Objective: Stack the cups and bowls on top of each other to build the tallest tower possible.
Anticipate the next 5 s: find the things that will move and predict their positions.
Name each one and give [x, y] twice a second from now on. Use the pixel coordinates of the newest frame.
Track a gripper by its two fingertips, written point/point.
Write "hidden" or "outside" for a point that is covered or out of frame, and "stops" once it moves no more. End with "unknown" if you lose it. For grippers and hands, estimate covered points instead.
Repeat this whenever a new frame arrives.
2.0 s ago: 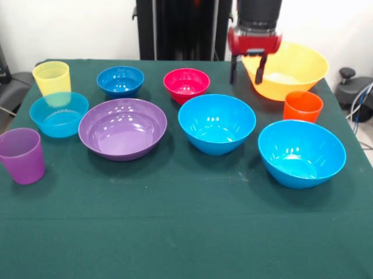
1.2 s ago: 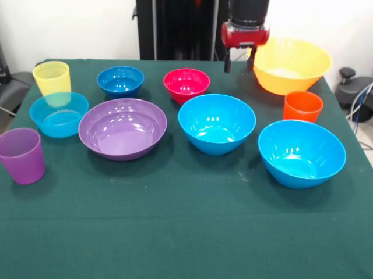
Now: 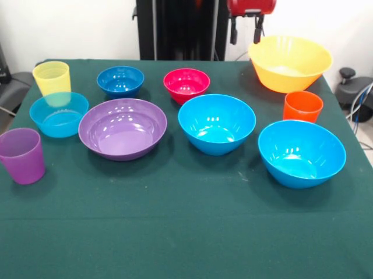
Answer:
large yellow bowl: [290, 63] [290, 63] [286, 57] [273, 41] [262, 37] [258, 65] hidden hidden hidden hidden hidden
robot gripper: [233, 44]/[256, 43] [241, 47]/[263, 46] [239, 54]/[260, 52] [231, 58]/[251, 57] [226, 58]/[246, 56] [225, 58]/[244, 57] [226, 59]/[245, 58] [226, 60]/[245, 59] [225, 60]/[245, 59] [220, 62]/[240, 60] [219, 62]/[238, 60]

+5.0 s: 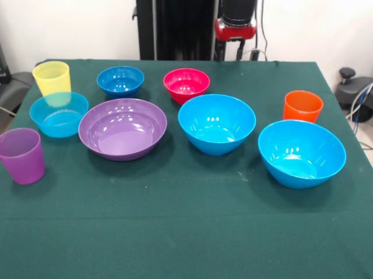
large light blue bowl: [217, 124] [217, 124] [217, 124] [217, 124] [217, 124] [217, 124] [217, 124] [217, 124] [218, 123] [223, 111] [225, 104]
robot gripper: [219, 62]/[238, 60] [220, 65]/[241, 64] [226, 56]/[248, 55] [231, 60]/[255, 59] [233, 76]/[258, 74] [229, 88]/[255, 86] [232, 91]/[259, 90] [233, 99]/[259, 98] [233, 108]/[258, 107] [233, 118]/[257, 117] [232, 122]/[256, 121]

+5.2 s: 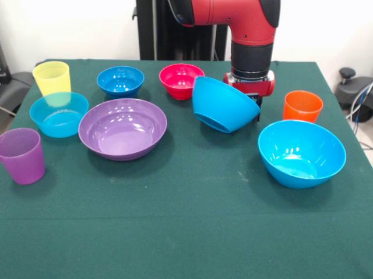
large light blue bowl: [225, 105] [224, 105] [222, 107] [210, 123] [210, 123] [210, 123] [210, 123] [209, 124] [205, 124] [205, 124] [205, 115]
robot gripper: [232, 122]/[256, 121] [232, 122]/[256, 121] [231, 121]/[255, 120] [230, 120]/[255, 119] [230, 119]/[256, 118] [227, 119]/[253, 119] [226, 120]/[252, 119] [229, 120]/[250, 119] [235, 119]/[244, 118] [235, 119]/[244, 118] [236, 109]/[245, 108]

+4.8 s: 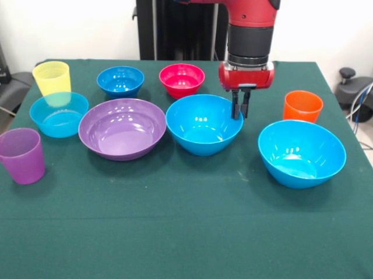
large light blue bowl: [205, 124] [205, 101] [204, 74] [203, 68] [204, 60] [203, 42] [199, 26] [197, 24] [195, 26] [188, 26] [184, 27]
robot gripper: [235, 119]/[244, 118] [237, 93]/[245, 94] [237, 62]/[247, 63] [236, 55]/[245, 56] [236, 48]/[245, 49] [234, 29]/[242, 30] [229, 12]/[238, 13] [226, 9]/[234, 10] [222, 11]/[230, 12] [213, 12]/[221, 13] [208, 13]/[215, 15]

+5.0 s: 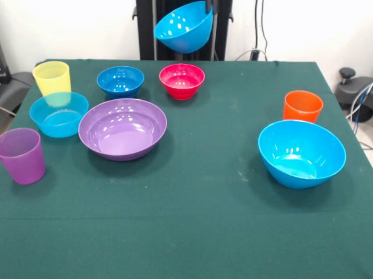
large light blue bowl: [184, 27] [186, 35] [184, 40] [184, 41] [183, 44] [182, 45] [182, 45] [181, 46] [177, 48] [170, 55] [167, 62]
small red bowl: [182, 81] [182, 81] [182, 81] [182, 81] [182, 81] [182, 81] [182, 81] [182, 81] [182, 81] [180, 88] [183, 101]
robot gripper: [208, 13]/[215, 15] [209, 25]/[215, 26] [208, 36]/[215, 37] [208, 42]/[215, 43] [207, 44]/[214, 45] [207, 45]/[214, 45] [206, 45]/[213, 45] [206, 46]/[213, 46] [202, 48]/[209, 48] [196, 57]/[203, 58] [192, 70]/[200, 71]

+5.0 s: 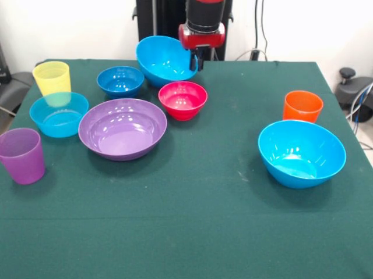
large light blue bowl: [167, 62] [169, 61] [168, 65] [170, 71] [176, 75] [182, 73] [184, 54] [185, 30] [193, 26] [194, 44] [196, 67]
small red bowl: [183, 101] [184, 103] [185, 104] [188, 110] [194, 119] stops
robot gripper: [192, 70]/[200, 71] [194, 74]/[202, 75] [193, 73]/[201, 74] [197, 70]/[204, 71] [204, 67]/[212, 68] [210, 64]/[218, 65] [212, 43]/[220, 44] [214, 17]/[222, 19] [223, 13]/[231, 15] [226, 30]/[234, 31] [226, 56]/[235, 58]

